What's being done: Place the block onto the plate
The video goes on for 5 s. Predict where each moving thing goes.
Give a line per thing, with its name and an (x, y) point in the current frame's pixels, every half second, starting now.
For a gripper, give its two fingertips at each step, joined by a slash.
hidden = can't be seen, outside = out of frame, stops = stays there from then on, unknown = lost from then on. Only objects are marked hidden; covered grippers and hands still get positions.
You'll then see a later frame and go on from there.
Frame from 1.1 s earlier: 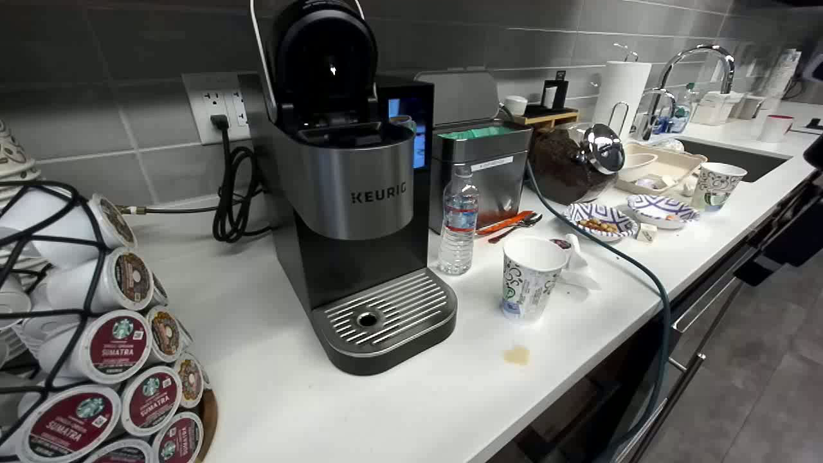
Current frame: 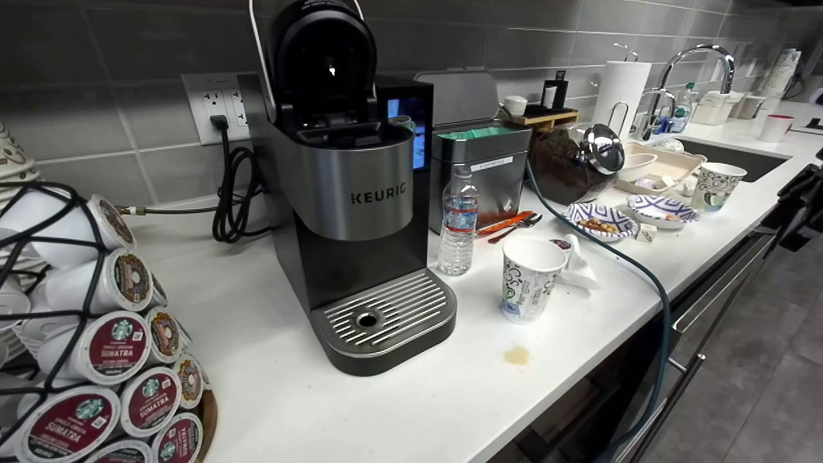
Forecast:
small wooden block: (647, 233) (647, 233) (647, 233) (647, 233) (647, 233) (647, 233) (646, 233) (670, 212) (721, 168) (734, 156) (711, 138)
gripper: (766, 227)/(783, 248) (748, 207)/(758, 232) (703, 195)/(714, 225) (683, 199)/(693, 228) (658, 212)/(665, 241) (642, 217)/(645, 243) (643, 232)/(646, 245) (658, 218)/(660, 225) (724, 164)/(724, 171) (742, 155)/(740, 161) (723, 134)/(714, 140)

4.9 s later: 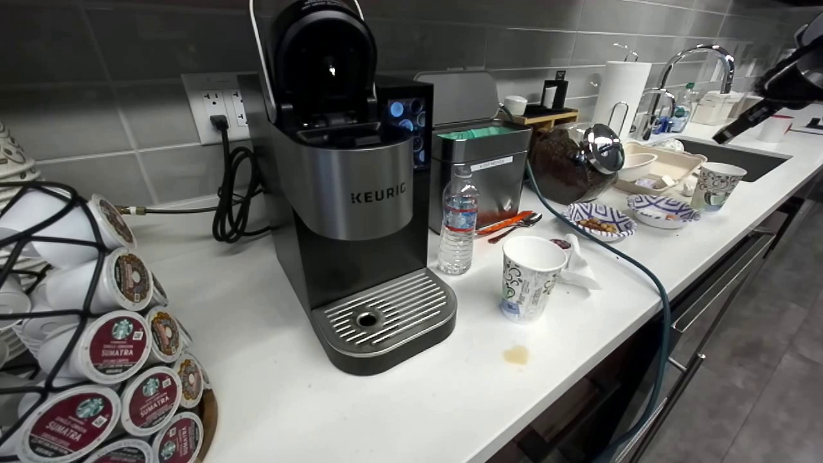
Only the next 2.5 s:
small wooden block: (720, 138) (685, 139) (677, 146) (670, 159) (667, 170) (665, 176)
gripper: (727, 134)/(719, 140) (698, 135)/(689, 140) (683, 136)/(676, 140) (676, 157)/(670, 161) (668, 169)/(660, 174) (684, 155)/(665, 164)

